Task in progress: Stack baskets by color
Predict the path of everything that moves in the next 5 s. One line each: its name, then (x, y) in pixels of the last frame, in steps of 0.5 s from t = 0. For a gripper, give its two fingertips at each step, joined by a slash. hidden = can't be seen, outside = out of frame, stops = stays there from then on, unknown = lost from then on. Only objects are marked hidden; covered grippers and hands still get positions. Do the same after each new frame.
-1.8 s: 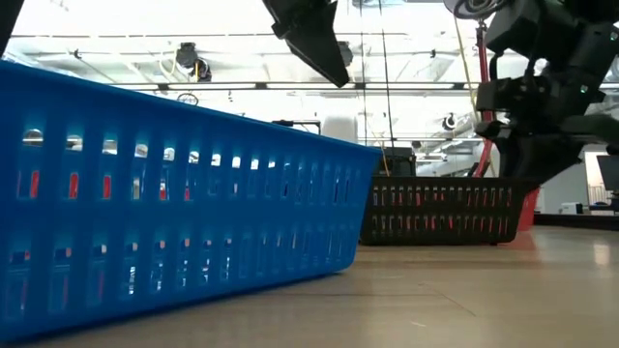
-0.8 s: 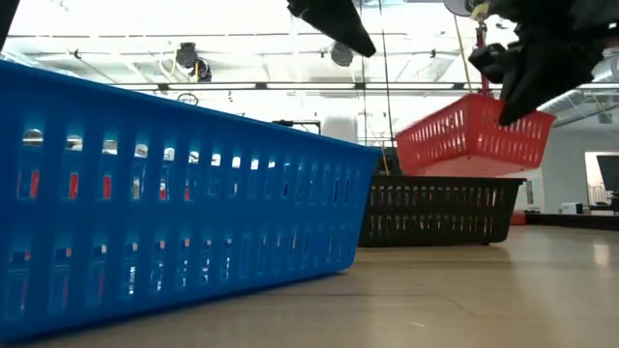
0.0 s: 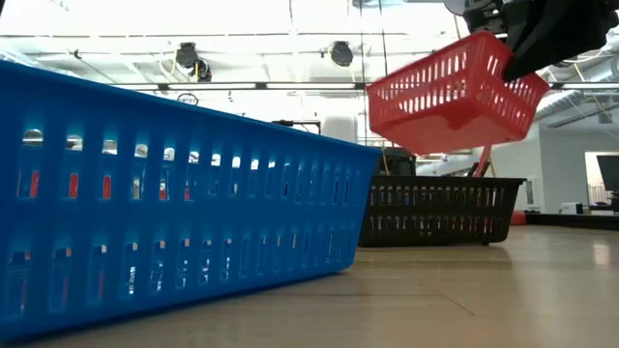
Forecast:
red plastic basket: (455, 97) (437, 95) (423, 82) (419, 73) (416, 63) (419, 62) (422, 64) (420, 64) (395, 58) (356, 48) (317, 38)
robot's left gripper: outside outside outside outside outside outside (394, 24)/(388, 17) (406, 44)/(399, 39) (402, 45)/(399, 44) (399, 45)/(398, 44) (364, 15)/(364, 14)
robot's right gripper: (503, 74)/(502, 74) (499, 72)/(498, 72) (487, 49)/(486, 49) (485, 42)/(484, 42) (495, 39)/(494, 39) (500, 34)/(499, 34) (502, 39)/(501, 39) (503, 40)/(502, 40) (504, 42)/(502, 42) (497, 20)/(453, 22) outside

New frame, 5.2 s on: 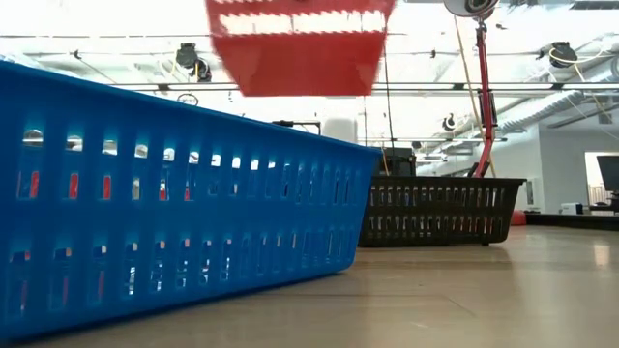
red plastic basket: (302, 34) (183, 16) (102, 5) (77, 2) (68, 48) (50, 77) (47, 112) (43, 146) (41, 176) (41, 185) (41, 194)
robot's left gripper: (311, 3)/(311, 1) outside outside outside outside outside outside outside outside outside outside

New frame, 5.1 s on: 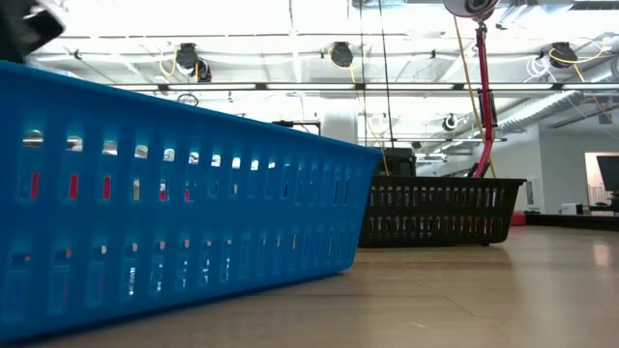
blue plastic basket: (172, 201) (172, 201) (172, 201) (172, 201) (172, 201) (173, 201) (176, 201) (200, 164) (260, 88) (339, 53) (366, 42)
robot's left gripper: (22, 88)/outside (191, 48)/(184, 42) outside outside stops
robot's right gripper: outside outside outside (398, 19)/(333, 56) (373, 126)/(321, 138) (364, 151)/(339, 154) (357, 162)/(353, 163) (387, 128)/(384, 128) outside outside outside

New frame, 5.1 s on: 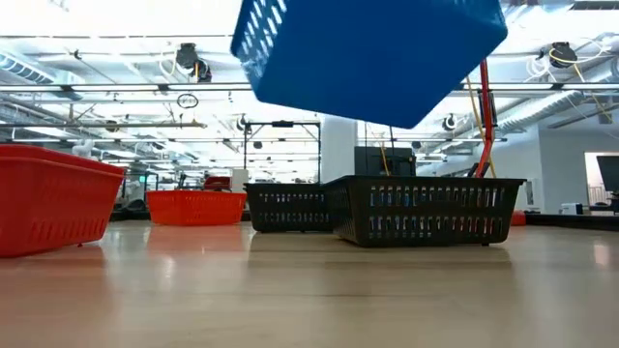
blue plastic basket: (368, 39) (363, 46) (357, 78) (362, 118) (369, 137) (376, 154) (382, 175) (385, 186) hidden hidden hidden
robot's left gripper: outside outside (254, 8)/(254, 4) (256, 22)/(257, 18) (257, 21)/(258, 18) (257, 21)/(258, 17) (258, 20)/(259, 16) (259, 19)/(260, 15) (259, 19)/(260, 15) (260, 23)/(262, 20) (261, 25)/(263, 22)
robot's right gripper: outside (421, 7)/(420, 7) (398, 65)/(398, 65) (392, 98)/(392, 97) (399, 123)/(398, 123) (408, 137)/(407, 137) (409, 153)/(409, 152) (411, 165)/(410, 164) (412, 166)/(409, 162) (389, 152)/(386, 148) (376, 192)/(376, 192)

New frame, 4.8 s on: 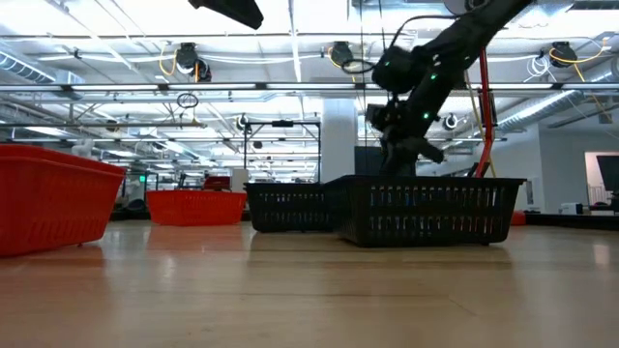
black plastic basket: (424, 211) (424, 211) (424, 211) (424, 211) (424, 211) (424, 211) (433, 210) (445, 210) (454, 206) (440, 150) (411, 61)
robot's left gripper: (261, 25)/(263, 21) (261, 25)/(263, 22) (260, 26)/(262, 22) (254, 33)/(255, 30) (341, 38)/(342, 31) (401, 144)/(422, 147) (401, 168)/(415, 172) (411, 196)/(417, 199) (422, 190)/(423, 191) (415, 123)/(416, 123) (381, 30)/(381, 29)
robot's right gripper: (380, 178)/(379, 177) (373, 199)/(373, 199) (369, 183)/(368, 183) (397, 118)/(397, 118) (459, 87)/(459, 87) (490, 60)/(489, 61) (500, 51)/(499, 52) (498, 51)/(497, 51) (498, 51)/(497, 51) (506, 60)/(505, 60) (510, 35)/(509, 36)

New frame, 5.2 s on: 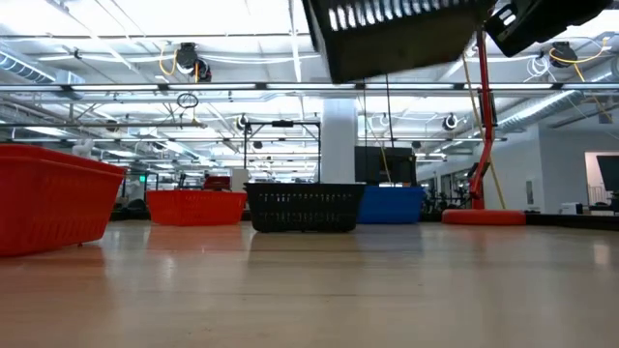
black plastic basket: (398, 23) (370, 49) (342, 75) (322, 107) (316, 148) (315, 158) (313, 168) (309, 195) (309, 201) stops
robot's left gripper: outside outside (314, 19)/(314, 19) (302, 99)/(302, 100) (294, 136)/(294, 137) (289, 153)/(290, 154) (295, 155)/(295, 156) (292, 157)/(292, 160) (277, 167)/(275, 171) (266, 172)/(265, 173) (253, 191)/(253, 191)

